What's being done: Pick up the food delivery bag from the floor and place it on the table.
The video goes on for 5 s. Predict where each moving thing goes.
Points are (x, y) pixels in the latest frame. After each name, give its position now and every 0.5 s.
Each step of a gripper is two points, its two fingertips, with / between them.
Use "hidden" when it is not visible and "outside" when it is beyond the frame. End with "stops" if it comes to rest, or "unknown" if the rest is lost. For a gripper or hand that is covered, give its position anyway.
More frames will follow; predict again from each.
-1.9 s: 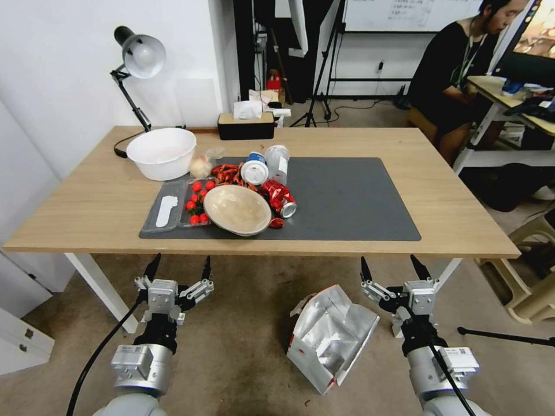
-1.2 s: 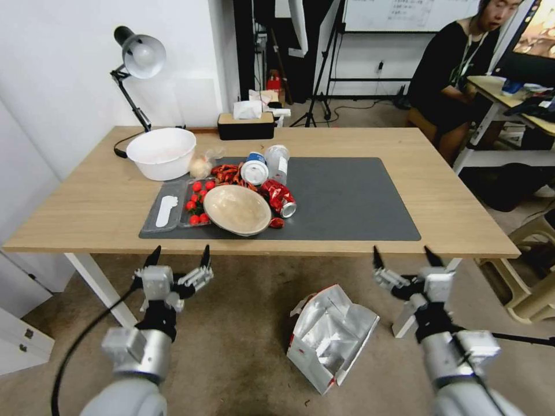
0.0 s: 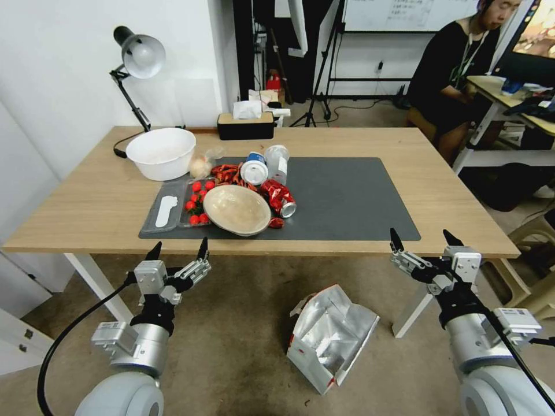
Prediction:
white and red food delivery bag: (332, 338) (333, 336) (334, 334) (335, 332) (336, 330) (336, 328) (337, 326) (338, 323) (339, 322) (341, 319) (342, 316)

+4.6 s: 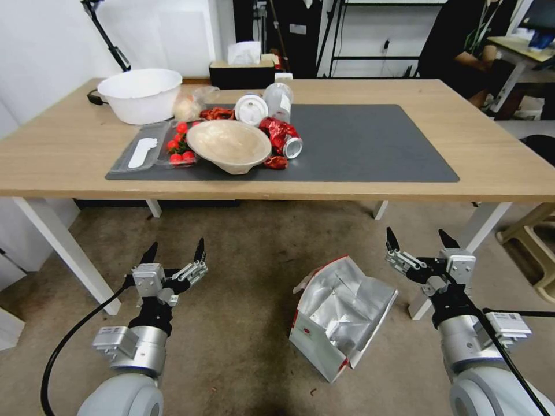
white and red food delivery bag: (341, 318) (342, 316) (343, 313) (344, 310) (346, 308) (347, 305) (348, 302) (348, 298) stops
robot's right gripper: (440, 231)/(390, 229) (440, 231)/(390, 228) (440, 231)/(390, 229) (442, 231)/(391, 229) (442, 231)/(392, 229) (443, 231)/(392, 228) (443, 231)/(392, 229) (442, 232)/(391, 230) (442, 233)/(392, 231) (451, 245)/(400, 239) (462, 274)/(415, 259)

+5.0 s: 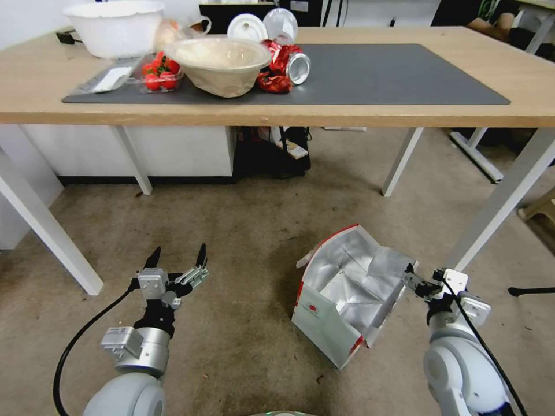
white and red food delivery bag: (349, 295) (349, 295) (349, 295) (347, 301) (344, 311) (340, 321) (364, 321) (370, 325) (371, 329) (371, 332) (371, 334)
robot's right gripper: (462, 274)/(415, 259) (428, 286)/(390, 268) (404, 285)/(382, 274) (398, 281)/(394, 279) (387, 265)/(387, 265) (345, 245)/(345, 245) (345, 244)/(345, 244) (350, 243)/(350, 243) (347, 250)/(347, 250) (347, 253)/(347, 253) (347, 257)/(347, 257)

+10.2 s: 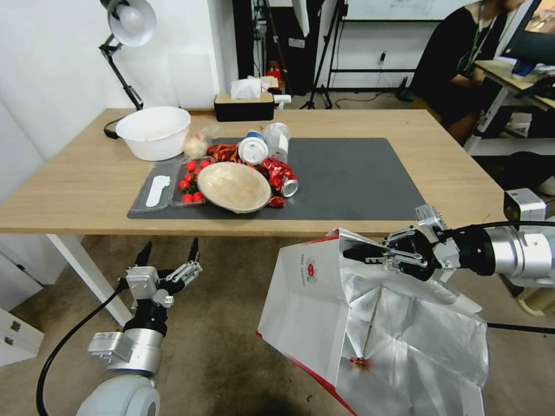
white and red food delivery bag: (371, 334) (371, 334) (371, 334) (370, 335) (368, 328) (372, 246) (387, 184) (399, 160) (401, 152) (404, 149) (407, 146)
robot's right gripper: (347, 255)/(347, 255) (347, 256)/(347, 256) (347, 256)/(347, 256) (346, 256)/(346, 256) (346, 253)/(346, 253) (366, 166)/(365, 166) (425, 76)/(425, 76) (433, 102)/(433, 102) (447, 114)/(447, 114) (451, 113)/(450, 113) (468, 108)/(448, 103)

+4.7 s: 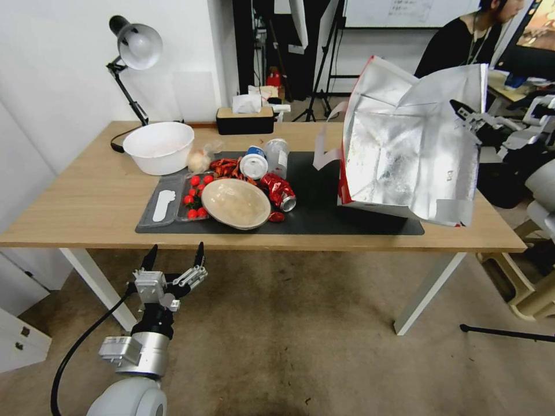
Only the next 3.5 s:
white and red food delivery bag: (406, 147) (408, 146) (404, 141) (393, 141) stops
robot's right gripper: (456, 113)/(447, 110) (486, 96)/(457, 88) (512, 77)/(472, 71) (449, 79)/(429, 88) (404, 159)/(368, 188) (430, 202)/(383, 216) (446, 240)/(396, 243) (434, 250)/(388, 252)

